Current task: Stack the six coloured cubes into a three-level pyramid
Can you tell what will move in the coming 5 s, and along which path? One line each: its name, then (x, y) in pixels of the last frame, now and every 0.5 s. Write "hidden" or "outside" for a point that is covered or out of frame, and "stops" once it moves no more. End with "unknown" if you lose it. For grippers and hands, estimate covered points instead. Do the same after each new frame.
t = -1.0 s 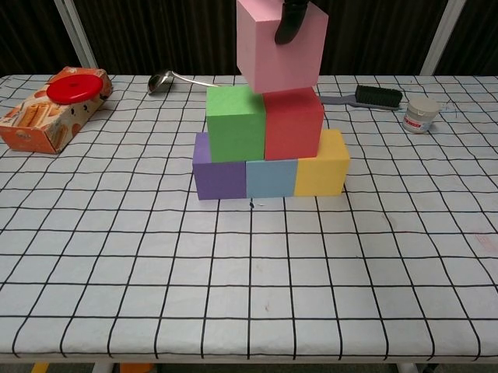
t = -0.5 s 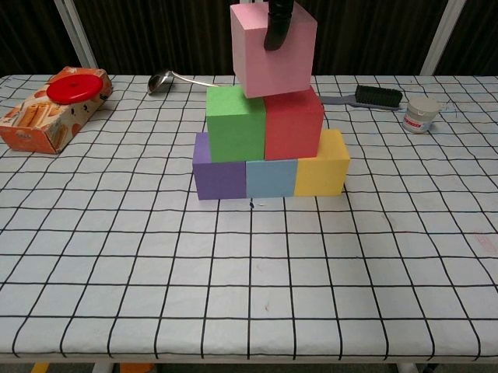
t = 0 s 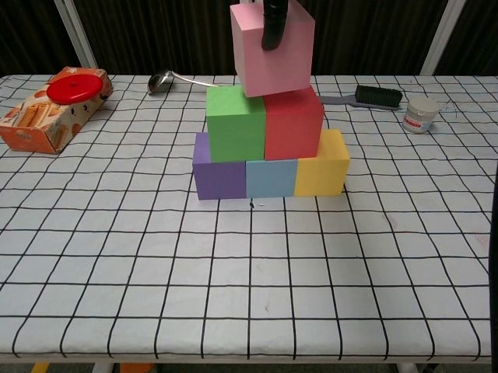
pink cube: (272, 47) (268, 51) (267, 60) (267, 64) (268, 68) stops
robot's right hand: (273, 22) (267, 28) (266, 40) (267, 47) (263, 53) (262, 47) (264, 37) outside (257, 11) (300, 39) (283, 44)

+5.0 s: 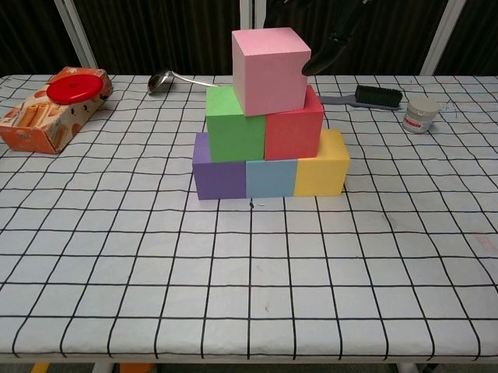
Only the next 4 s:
pink cube: (270, 71) (266, 54) (266, 48) (267, 58) (264, 64) (262, 68) stops
robot's right hand: (283, 44) (279, 15) (288, 20) (285, 22) (281, 32) (279, 38) (276, 39) (277, 42) (270, 32)

